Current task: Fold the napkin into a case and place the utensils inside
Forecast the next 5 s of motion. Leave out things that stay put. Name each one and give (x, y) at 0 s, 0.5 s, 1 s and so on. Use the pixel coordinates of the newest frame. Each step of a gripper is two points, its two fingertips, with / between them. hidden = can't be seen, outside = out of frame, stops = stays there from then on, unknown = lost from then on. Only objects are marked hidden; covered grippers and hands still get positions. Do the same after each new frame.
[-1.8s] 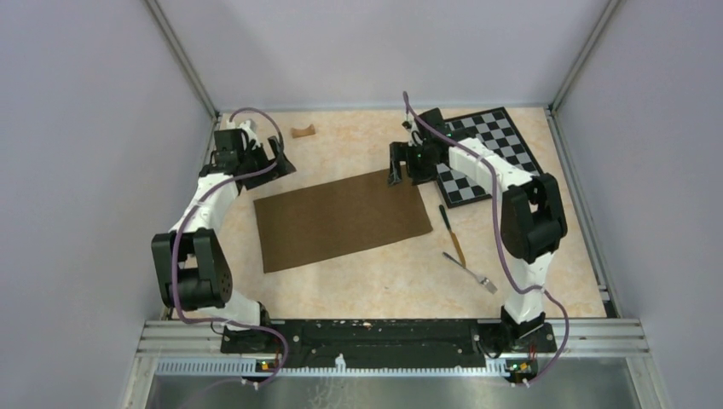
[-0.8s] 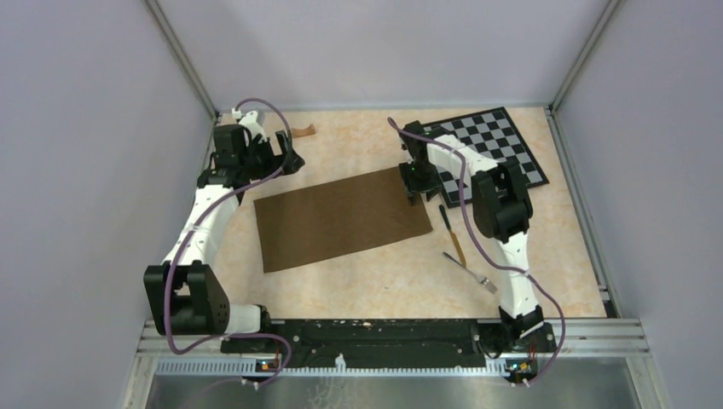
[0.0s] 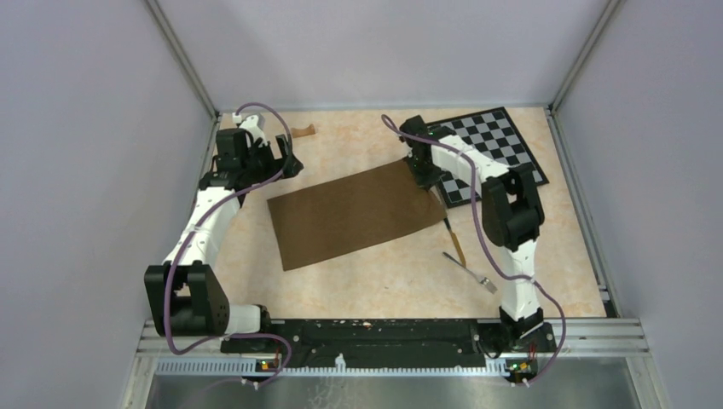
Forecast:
brown napkin: (352, 214) (363, 213) (351, 216) (340, 220) (337, 220) (336, 220) (336, 219) (336, 218) (338, 215) (342, 212) (351, 212)
robot's left gripper: (275, 171)/(301, 166) (274, 171)/(300, 166) (257, 169)/(286, 161) (255, 168)/(284, 160) (255, 168)/(284, 160) (255, 168)/(284, 160) (255, 168)/(284, 159) (265, 169)/(293, 162) (294, 188)/(317, 180) (308, 199)/(328, 188) (302, 216)/(324, 204)
robot's right gripper: (428, 189)/(428, 189) (428, 183)/(428, 183) (349, 212)/(349, 212) (324, 219)/(324, 219) (316, 220)/(316, 220) (310, 223)/(310, 223) (303, 221)/(310, 221) (330, 225)/(341, 225) (377, 244)/(380, 244) (381, 211)/(389, 210) (388, 203)/(396, 203)

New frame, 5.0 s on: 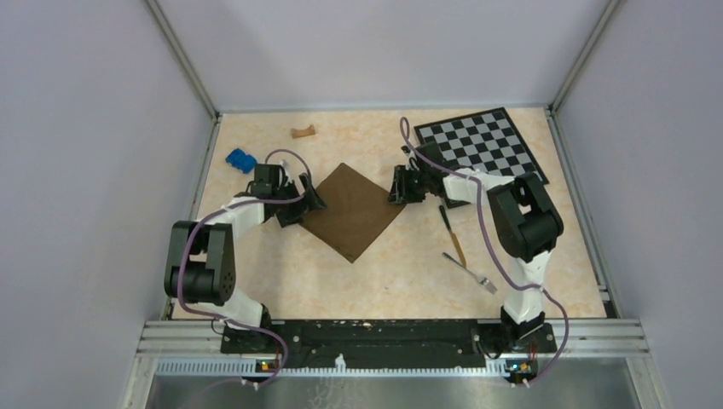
robot's left gripper: (303, 218)/(325, 206) (300, 197)/(318, 182) (297, 210)/(316, 194) (308, 208)/(327, 194) (305, 216)/(324, 201) (305, 216)/(323, 202) (309, 200)/(328, 187) (313, 206)/(330, 191) (315, 221)/(334, 208) (315, 234)/(334, 222) (335, 256)/(354, 246)
robot's right gripper: (389, 202)/(397, 202) (346, 174)/(357, 177) (325, 180)/(335, 187) (322, 178)/(332, 185) (318, 174)/(327, 181) (329, 154)/(339, 160) (349, 157)/(360, 163) (372, 187)/(381, 194) (377, 178)/(390, 180) (357, 241)/(362, 242) (397, 227)/(409, 228)

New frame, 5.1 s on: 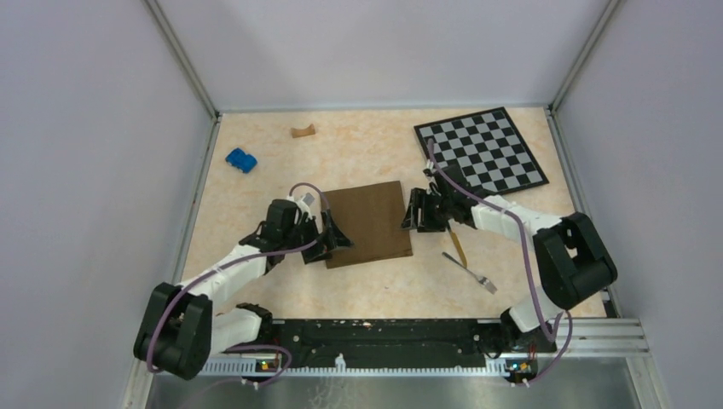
robot's right gripper: (402, 228)/(417, 230) (409, 244)/(416, 247) (407, 242)/(412, 244) (406, 242)/(413, 245) (403, 240)/(408, 243) (403, 245)/(408, 248) (397, 240)/(403, 243) (393, 238)/(403, 244) (390, 229)/(400, 233) (389, 228)/(398, 232) (389, 225)/(396, 227)

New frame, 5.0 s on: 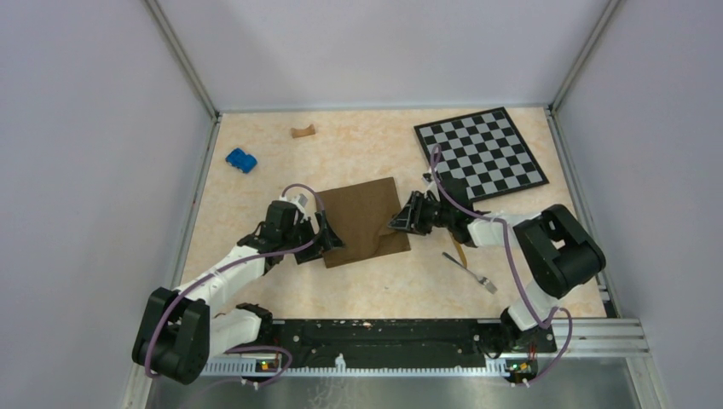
robot's left gripper: (323, 254)/(344, 244) (323, 254)/(344, 244) (323, 254)/(344, 244) (322, 253)/(343, 244) (321, 258)/(333, 253) (323, 261)/(327, 259) (324, 261)/(327, 260) (324, 261)/(327, 260) (324, 261)/(327, 260) (321, 258)/(324, 257) (320, 251)/(332, 246)
robot's right gripper: (389, 224)/(395, 226) (389, 227)/(393, 229) (389, 232)/(394, 234) (392, 232)/(392, 232) (371, 210)/(371, 210) (347, 207)/(347, 207) (333, 196)/(333, 196) (325, 196)/(325, 196) stops

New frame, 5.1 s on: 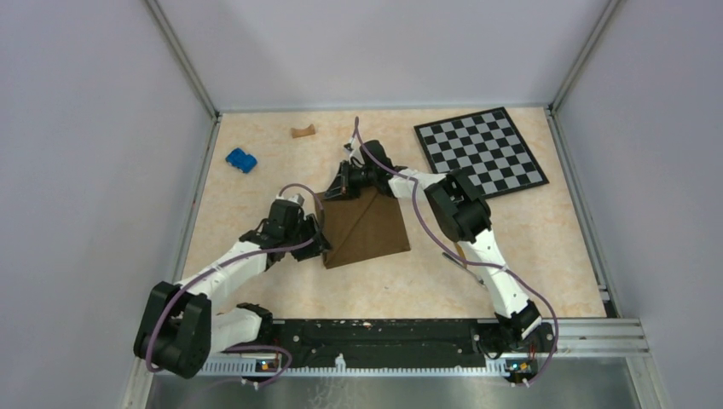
robot's left gripper: (320, 252)/(331, 247) (322, 255)/(327, 252) (318, 252)/(329, 247) (324, 198)/(334, 193) (329, 222)/(339, 218) (326, 219)/(340, 213) (334, 200)/(343, 195) (336, 242)/(343, 239) (338, 238)/(345, 235) (335, 254)/(341, 251) (335, 255)/(341, 251)
robot's right gripper: (323, 200)/(323, 200) (320, 195)/(322, 196) (342, 170)/(351, 170) (365, 185)/(370, 187) (367, 185)/(371, 187) (362, 185)/(366, 187) (359, 188)/(364, 190) (358, 188)/(363, 190) (358, 188)/(362, 189) (356, 185)/(364, 187) (331, 223)/(339, 223)

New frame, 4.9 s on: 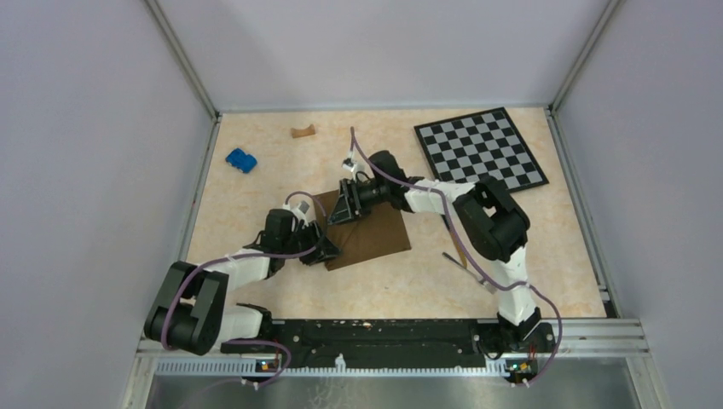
brown napkin: (361, 223) (361, 223) (361, 223) (361, 223) (362, 223) (365, 224) (369, 222) (372, 221) (372, 221) (374, 220) (376, 217)
robot's left gripper: (335, 255)/(341, 251) (334, 256)/(340, 252) (334, 256)/(339, 253) (334, 257)/(340, 253) (335, 210)/(345, 205) (326, 213)/(336, 206) (289, 201)/(309, 188) (280, 227)/(300, 211) (283, 226)/(303, 210) (311, 240)/(325, 221) (333, 240)/(339, 225)
robot's right gripper: (329, 221)/(337, 221) (345, 213)/(352, 215) (360, 184)/(366, 188) (371, 162)/(379, 166) (361, 204)/(367, 204) (386, 241)/(390, 241) (359, 249)/(377, 236) (351, 267)/(359, 256) (354, 265)/(362, 253) (358, 256)/(358, 256) (359, 249)/(359, 249)

